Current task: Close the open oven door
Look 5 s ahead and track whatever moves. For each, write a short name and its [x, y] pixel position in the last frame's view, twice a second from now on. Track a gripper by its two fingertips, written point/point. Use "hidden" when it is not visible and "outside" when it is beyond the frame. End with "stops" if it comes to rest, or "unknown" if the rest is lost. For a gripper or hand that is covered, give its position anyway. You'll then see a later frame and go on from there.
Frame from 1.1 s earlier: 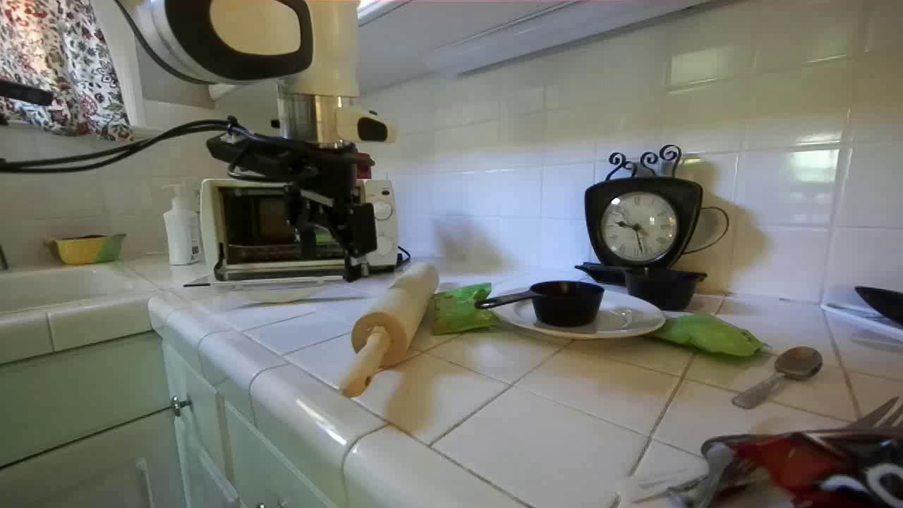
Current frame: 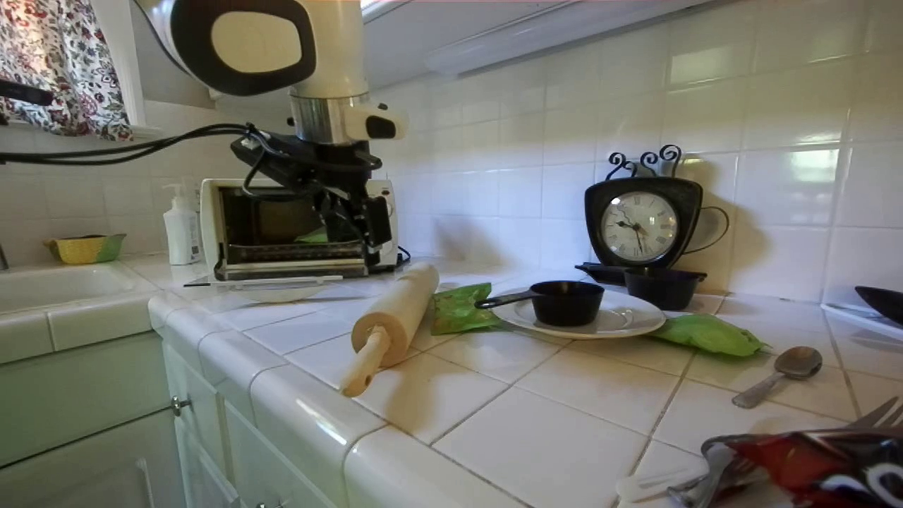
gripper: [373, 264]/[338, 242] [356, 281]/[325, 256] [353, 279]/[322, 251] [363, 280]/[334, 250] [372, 283]/[343, 253] [368, 279]/[340, 248] [365, 262]/[335, 231] [343, 204]/[308, 174] [347, 195]/[311, 165] [360, 233]/[328, 199] [366, 257]/[337, 221]

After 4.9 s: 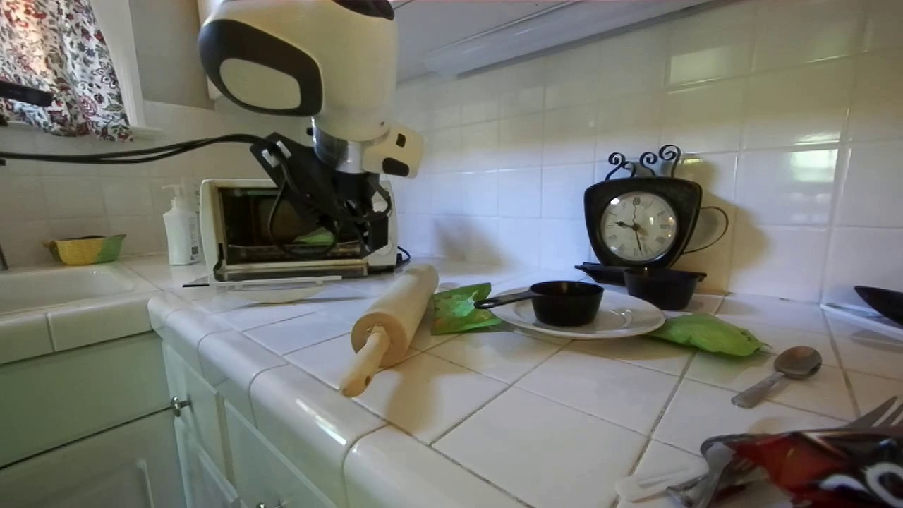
glass toaster oven door: [282, 277] [282, 277] [282, 277] [282, 277] [282, 277] [282, 277] [281, 275] [281, 254] [283, 227] stops
gripper: [366, 253]/[336, 218] [358, 270]/[331, 233] [352, 281]/[326, 243] [355, 284]/[330, 247] [365, 284]/[340, 248] [374, 279]/[348, 245] [370, 276]/[346, 242] [367, 255]/[342, 220] [342, 208]/[312, 173] [337, 180]/[304, 147] [354, 206]/[316, 184]

